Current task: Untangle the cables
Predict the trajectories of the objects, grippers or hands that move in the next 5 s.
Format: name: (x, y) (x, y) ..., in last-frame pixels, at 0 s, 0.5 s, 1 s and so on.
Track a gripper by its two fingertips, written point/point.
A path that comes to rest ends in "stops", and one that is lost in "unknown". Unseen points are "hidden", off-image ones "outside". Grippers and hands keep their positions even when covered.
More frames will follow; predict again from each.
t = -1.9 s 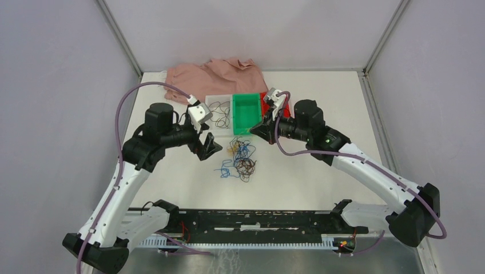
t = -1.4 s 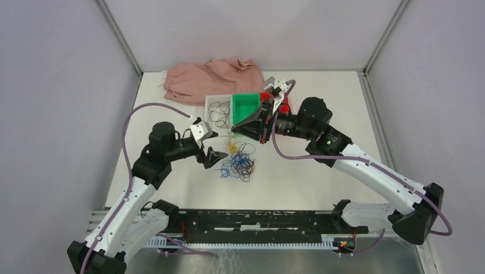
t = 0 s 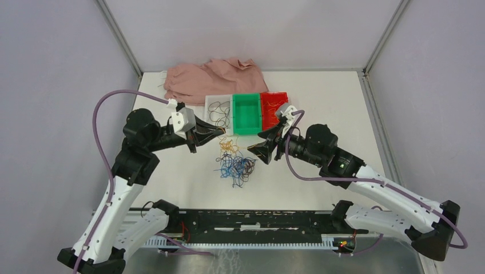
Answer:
long yellow cable: (228, 144) (225, 136) (222, 127) (223, 131) (226, 140) (224, 142) (220, 144) (215, 140) (204, 127) (181, 93) (152, 66)
small coiled yellow cable: (229, 148) (226, 140) (223, 132) (226, 135) (229, 144) (227, 144) (226, 141) (232, 142) (233, 149) (225, 144) (177, 136)
tangled blue cable: (237, 167) (237, 165) (237, 164) (237, 164) (237, 166) (237, 167) (238, 167) (237, 166) (237, 165) (238, 163) (247, 164)
dark brown cable: (244, 167) (244, 167) (243, 167) (243, 167) (243, 167) (244, 167) (244, 167) (242, 168) (243, 168) (248, 167) (255, 167)
robot's left gripper: (225, 130)/(225, 130) (225, 130)/(225, 130) (218, 113)/(218, 113) (217, 109)/(217, 109) (224, 124)/(224, 124) (225, 124)/(225, 124) (222, 120)/(222, 120) (217, 105)/(217, 105) (206, 83)/(206, 83) (174, 40)/(174, 40) outside
robot's right gripper: (248, 147)/(257, 134) (232, 145)/(240, 132) (250, 165)/(258, 144) (262, 163)/(275, 145) (226, 143)/(233, 120) (208, 140)/(214, 121) (212, 146)/(219, 133) (222, 156)/(230, 146) (235, 164)/(242, 157) (242, 166)/(247, 162) (256, 167)/(256, 167)

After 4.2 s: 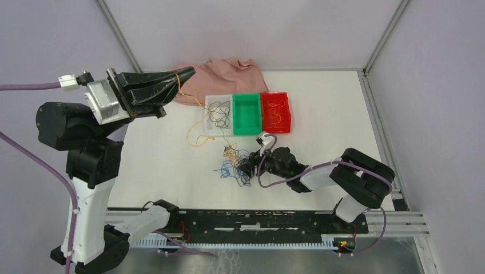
long yellow cable: (198, 117) (165, 72) (141, 62) (191, 103) (196, 107) (199, 110) (198, 112) (186, 115) (152, 112) (185, 116) (203, 125)
small coiled yellow cable: (231, 154) (219, 136) (139, 136) (223, 144) (224, 150) (223, 155) (220, 161) (227, 159) (238, 168) (238, 178) (239, 182)
tangled blue cable: (238, 167) (238, 161) (256, 166) (243, 165) (242, 166) (241, 168) stops
dark brown cable: (244, 167) (251, 167) (258, 167) (252, 164) (252, 163) (252, 162) (252, 162) (251, 165) (249, 167) (252, 164) (253, 163)
robot's left gripper: (195, 66)/(195, 66) (143, 7)/(143, 7) outside (185, 51)/(185, 51) (204, 68)/(204, 68) (203, 68)/(203, 68) (198, 64)/(198, 64) (187, 62)/(187, 62) (150, 54)/(150, 54) (174, 59)/(174, 59) (208, 84)/(208, 84)
robot's right gripper: (238, 167)/(246, 160) (249, 166)/(251, 165) (252, 168)/(259, 164) (230, 145)/(242, 127) (217, 135)/(225, 121) (203, 139)/(209, 128) (203, 140)/(207, 133) (211, 152)/(216, 146) (225, 165)/(230, 159) (227, 161)/(238, 150) (233, 148)/(245, 128)

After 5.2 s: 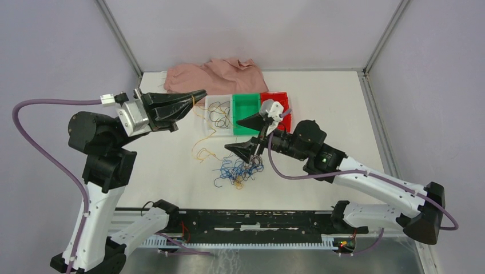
long yellow cable: (205, 131) (206, 136) (212, 135) (238, 124) (260, 114) (270, 108) (275, 107) (273, 109) (274, 129) (275, 146) (273, 145)
robot's left gripper: (207, 90)/(207, 90) (207, 94)/(207, 94) (214, 103)/(214, 103) (227, 90)/(233, 106) (226, 100)/(233, 124) (212, 105)/(221, 129) (211, 110)/(220, 134) stops
robot's right gripper: (225, 145)/(236, 123) (220, 131)/(220, 131) (229, 130)/(229, 130) (243, 117)/(243, 117) (280, 97)/(280, 97) (295, 95)/(295, 95) (303, 68)/(303, 68) (289, 72)/(289, 72) (298, 51)/(298, 51) (288, 94)/(294, 94) (275, 143)/(292, 142)

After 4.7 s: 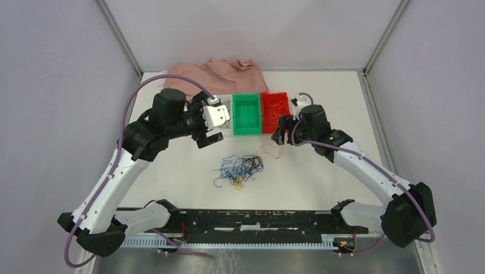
long yellow cable: (274, 147) (273, 143) (272, 140) (280, 132) (276, 117) stops
robot's right gripper: (273, 136)/(288, 134) (274, 146)/(290, 147) (275, 143)/(282, 144) (289, 139)/(289, 139) (292, 117)/(292, 117) (288, 110)/(288, 110) (276, 112)/(276, 112) (268, 115)/(281, 109) (271, 102)/(279, 100) (269, 108)/(269, 108) (268, 113)/(275, 112)

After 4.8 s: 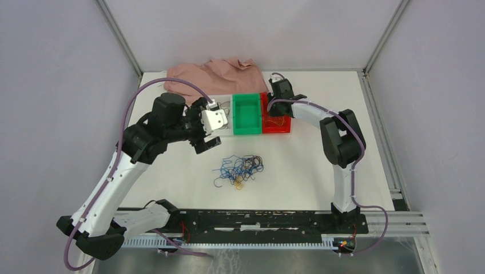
robot's left gripper: (210, 116)/(218, 140) (207, 114)/(218, 137) (199, 114)/(215, 133) (204, 142)/(215, 158) (206, 149)/(216, 164) (205, 148)/(215, 163) (212, 150)/(220, 167) (221, 158)/(222, 176) (225, 165)/(225, 170) (225, 161)/(225, 161) (221, 144)/(221, 144)
robot's right gripper: (270, 114)/(273, 113) (264, 93)/(284, 91) (268, 107)/(287, 108) (247, 180)/(258, 171) (235, 187)/(243, 178) (240, 180)/(240, 180) (240, 175)/(240, 175) (233, 175)/(233, 175) (231, 176)/(231, 176) (237, 172)/(237, 172) (246, 171)/(251, 168)

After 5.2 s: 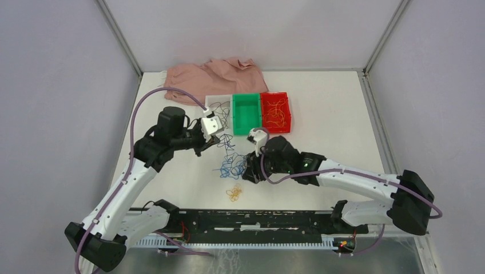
small coiled yellow cable: (234, 193) (233, 193) (231, 187) (229, 184) (225, 183) (220, 183) (219, 183) (221, 181) (223, 178) (221, 173) (219, 169)
robot's left gripper: (220, 141)/(220, 141) (214, 136)/(214, 136) (210, 140)/(210, 140) (205, 146)/(205, 146) (201, 142)/(201, 142) (201, 143)/(201, 143) (198, 142)/(205, 152) (198, 143)/(204, 153) (207, 147)/(211, 158) (216, 164)/(217, 176) (216, 168)/(216, 168)
robot's right gripper: (242, 177)/(248, 172) (235, 198)/(240, 191) (236, 188)/(236, 188) (237, 188)/(242, 182) (230, 183)/(235, 178) (224, 184)/(229, 181) (223, 182)/(229, 177) (223, 178)/(223, 177) (224, 171)/(224, 171) (220, 164)/(220, 164) (219, 161)/(219, 161)

